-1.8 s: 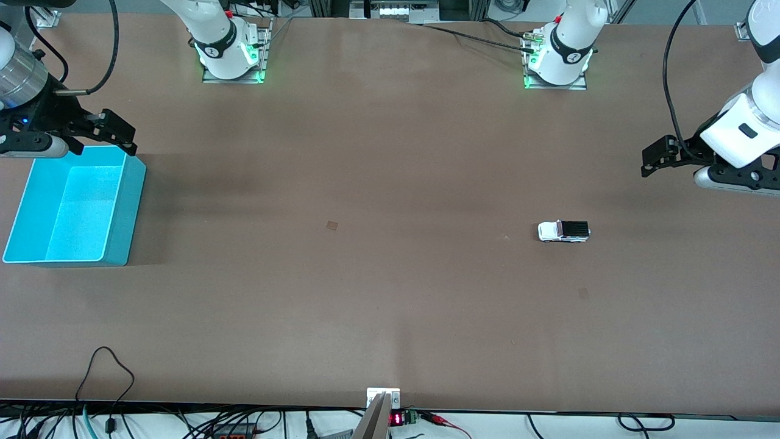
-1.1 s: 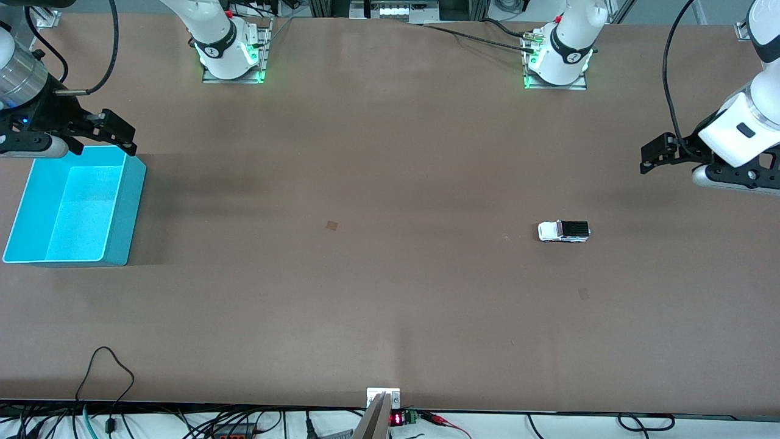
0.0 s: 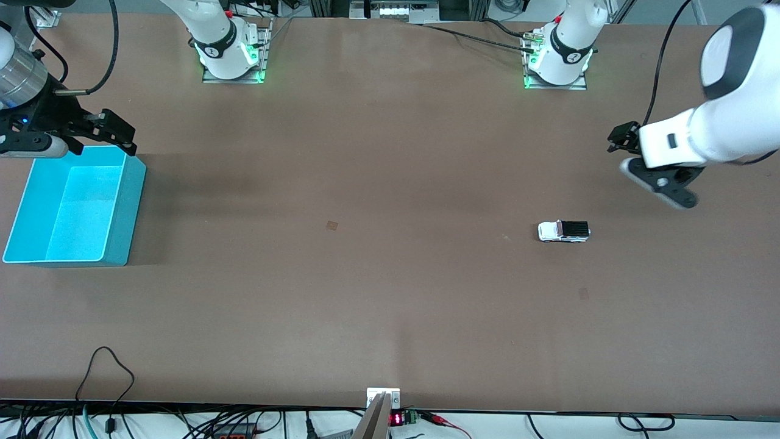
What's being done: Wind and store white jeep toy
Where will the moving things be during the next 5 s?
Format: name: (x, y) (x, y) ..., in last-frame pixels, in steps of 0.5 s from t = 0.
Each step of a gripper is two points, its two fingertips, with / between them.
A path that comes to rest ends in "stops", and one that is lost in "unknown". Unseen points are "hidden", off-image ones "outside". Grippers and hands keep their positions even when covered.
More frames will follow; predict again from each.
white toy jeep: (564, 230) (564, 230) (564, 230) (564, 230) (564, 230) (564, 230) (572, 230) (585, 230) (608, 231) (633, 232) (641, 232)
robot's left gripper: (613, 148)/(650, 172) (604, 178)/(623, 212) (582, 214)/(594, 246) (567, 210)/(576, 240) (563, 215)/(570, 242) (564, 222)/(568, 238) (565, 222)/(568, 238) (583, 223)/(586, 239) (611, 224)/(615, 240) (635, 224)/(639, 240) (642, 224)/(646, 240)

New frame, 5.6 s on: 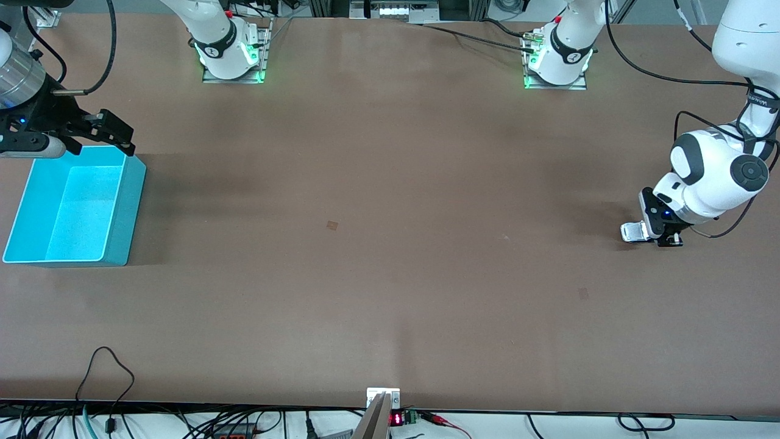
white toy jeep: (647, 232) (645, 232) (628, 230) (565, 232) (501, 234) (397, 236) (293, 238) (240, 239) (195, 240) (151, 241) (151, 241)
robot's left gripper: (647, 224)/(651, 240) (641, 220)/(647, 244) (651, 212)/(658, 242) (669, 205)/(679, 240) (659, 200)/(685, 230) (661, 203)/(705, 216) (685, 190)/(734, 186) (678, 177)/(726, 176) stops
robot's right gripper: (81, 151)/(130, 152) (81, 151)/(130, 152) (81, 151)/(130, 152) (81, 151)/(130, 152) (81, 151)/(130, 152) (81, 151)/(130, 152) (87, 154)/(135, 155) (107, 175)/(151, 159) (115, 205)/(145, 174) (125, 241)/(141, 207) (127, 259)/(142, 226)

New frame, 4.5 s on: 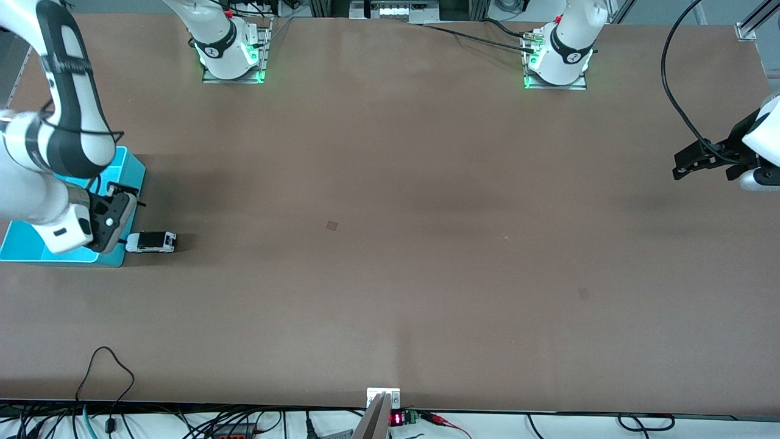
white toy jeep: (151, 241) (151, 241) (151, 241) (151, 241) (155, 244) (152, 251) (131, 247) (104, 224) (77, 195) (76, 188) (89, 191)
robot's right gripper: (124, 240)/(141, 206) (128, 258)/(142, 226) (134, 256)/(148, 226) (139, 256)/(153, 226) (148, 251)/(155, 235) (153, 261)/(159, 244) (119, 258)/(134, 242) (77, 224)/(98, 216) (63, 197)/(84, 196) (63, 189)/(82, 191) (75, 193)/(93, 195)

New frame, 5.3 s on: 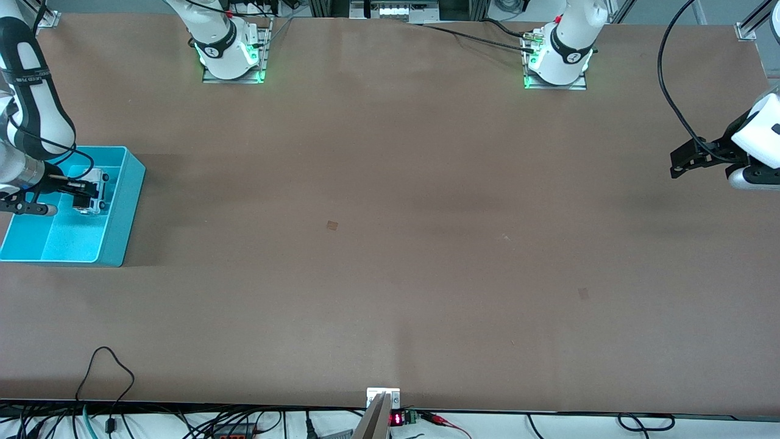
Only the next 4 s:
robot's right gripper: (78, 192)/(95, 194) (73, 193)/(103, 196) (53, 203)/(91, 201) (57, 198)/(101, 192) (77, 200)/(121, 190) (90, 183)/(136, 177) (76, 166)/(125, 161) (64, 157)/(116, 152) (64, 151)/(115, 148)

